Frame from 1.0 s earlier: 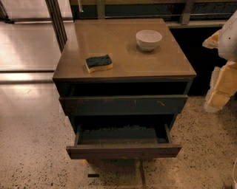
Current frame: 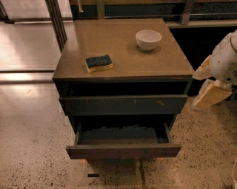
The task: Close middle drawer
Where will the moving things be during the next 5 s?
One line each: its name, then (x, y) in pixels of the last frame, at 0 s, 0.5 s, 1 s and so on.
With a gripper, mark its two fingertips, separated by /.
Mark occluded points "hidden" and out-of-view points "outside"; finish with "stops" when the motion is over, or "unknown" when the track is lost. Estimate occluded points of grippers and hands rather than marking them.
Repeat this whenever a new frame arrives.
robot gripper: (193, 77)/(194, 107) (180, 105)/(181, 122) (166, 134)/(168, 137) (167, 138)/(168, 142) (168, 152)/(169, 155) (165, 166)/(166, 169) (164, 172)/(165, 175) (163, 172)/(165, 175) (163, 168)/(164, 171) (157, 161)/(158, 163) (154, 156)/(155, 159)

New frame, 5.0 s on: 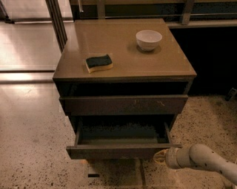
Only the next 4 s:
dark grey drawer: (124, 140) (124, 140) (123, 138) (123, 135) (123, 131) (123, 128) (123, 126) stops
robot gripper: (154, 156)/(155, 159) (153, 153)/(154, 156) (153, 149)/(154, 152) (153, 144)/(154, 147) (153, 140)/(153, 143) (152, 136)/(153, 138) (151, 131)/(152, 134) (151, 132)/(152, 135) (151, 135)/(152, 138)

